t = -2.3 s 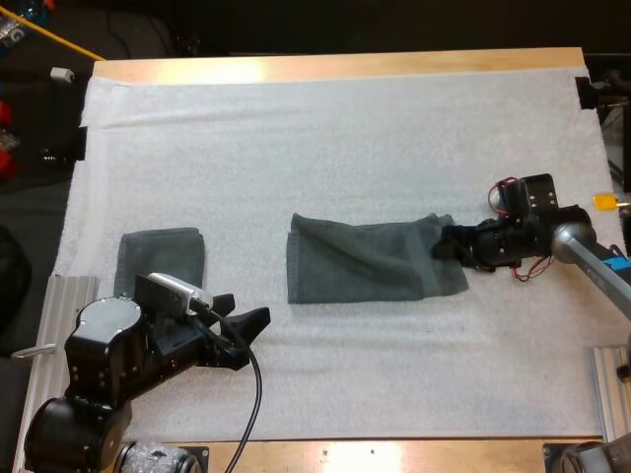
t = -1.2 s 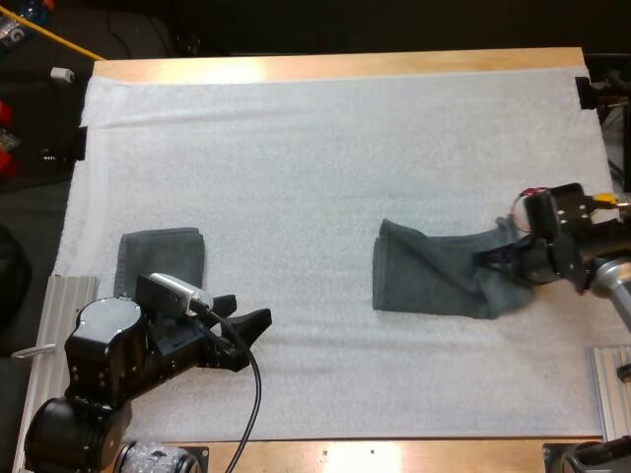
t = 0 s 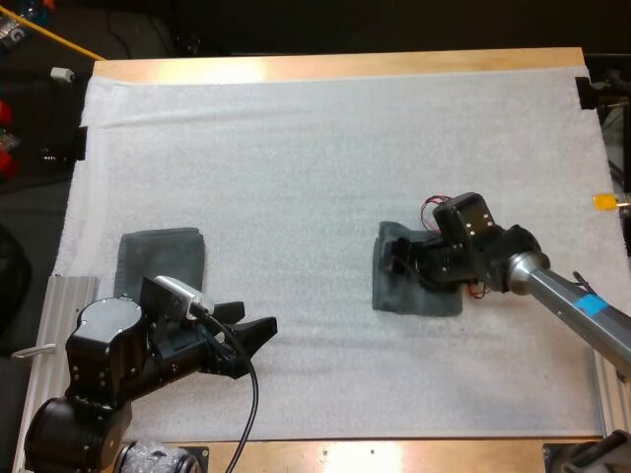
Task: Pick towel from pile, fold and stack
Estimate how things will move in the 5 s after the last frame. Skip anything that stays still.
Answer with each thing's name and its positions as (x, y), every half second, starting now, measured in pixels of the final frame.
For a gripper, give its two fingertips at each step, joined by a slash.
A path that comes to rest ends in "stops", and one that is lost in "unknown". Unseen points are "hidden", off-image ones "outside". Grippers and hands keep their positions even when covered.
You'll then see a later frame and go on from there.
robot's left gripper: (246, 311)/(274, 320) (246, 311)/(274, 320) (246, 311)/(274, 320) (246, 311)/(274, 320) (249, 309)/(278, 315) (305, 280)/(334, 280) (347, 273)/(377, 268) (367, 258)/(396, 249) (374, 279)/(405, 269) (397, 291)/(427, 281) (414, 284)/(416, 283)
robot's right gripper: (387, 264)/(425, 264) (378, 263)/(416, 262) (400, 268)/(442, 260) (455, 297)/(501, 281) (489, 327)/(536, 309) stops

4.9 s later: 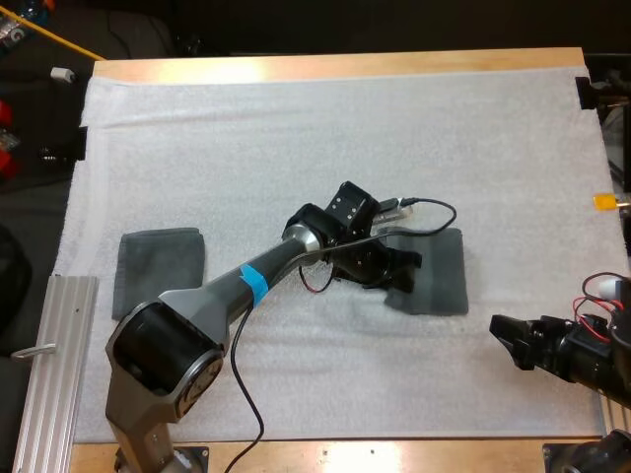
dark gray striped towel: (425, 271) (352, 255) (247, 245) (187, 251) (171, 255) (163, 263) (155, 267) stops
robot's left gripper: (416, 287)/(422, 285) (356, 259)/(358, 259) (249, 250)/(251, 250) (175, 252)/(177, 252) (163, 256)/(166, 256) (120, 253)/(163, 257) (125, 255)/(166, 255) (142, 276)/(177, 264) (146, 284)/(180, 273) (137, 237)/(172, 226) (150, 241)/(185, 233)

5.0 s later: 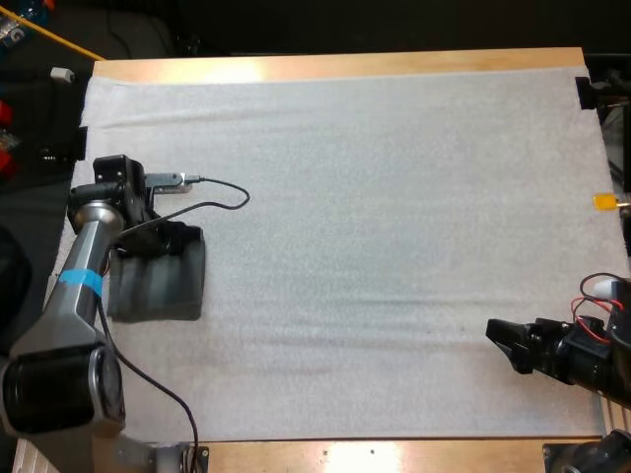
robot's left gripper: (150, 241)/(185, 233) (132, 203)/(169, 195) (127, 203)/(167, 195) (168, 208)/(210, 206) (157, 213)/(201, 213) (142, 263)/(188, 264) (116, 323)/(165, 326) (102, 393)/(153, 397) (106, 404)/(157, 409) (112, 348)/(162, 353) (136, 340)/(181, 344)
robot's right gripper: (488, 330)/(535, 313) (488, 329)/(535, 312) (484, 312)/(534, 294) (511, 260)/(566, 248) (572, 247)/outside (586, 266)/outside (598, 325)/outside (603, 382)/outside (603, 381)/outside (606, 336)/outside (575, 332)/outside

